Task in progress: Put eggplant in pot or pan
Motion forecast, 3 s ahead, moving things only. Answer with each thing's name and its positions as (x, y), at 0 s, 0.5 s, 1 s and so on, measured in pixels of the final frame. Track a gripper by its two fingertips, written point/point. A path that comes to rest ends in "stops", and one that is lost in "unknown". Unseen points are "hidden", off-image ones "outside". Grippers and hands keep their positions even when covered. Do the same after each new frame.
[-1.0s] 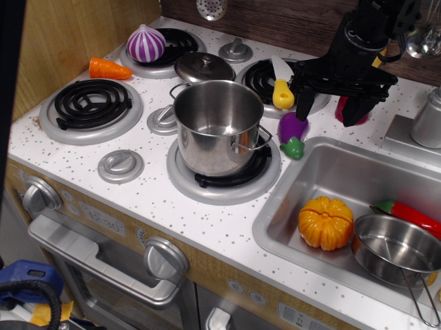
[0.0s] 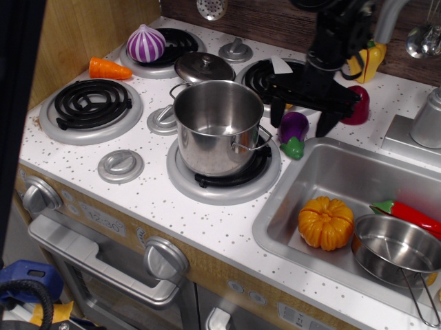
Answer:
purple toy eggplant: (293, 134) (290, 134) (292, 133) (302, 113) (281, 96) (252, 87) (228, 72)
steel two-handled pot: (218, 127) (218, 127) (218, 127) (218, 127) (218, 127) (209, 132) (205, 133)
black robot gripper: (275, 126)/(320, 136) (266, 129)/(309, 137) (272, 131)/(309, 135) (281, 109)/(319, 115) (259, 89)/(299, 97) (229, 79)/(270, 91) (205, 63)/(247, 77)

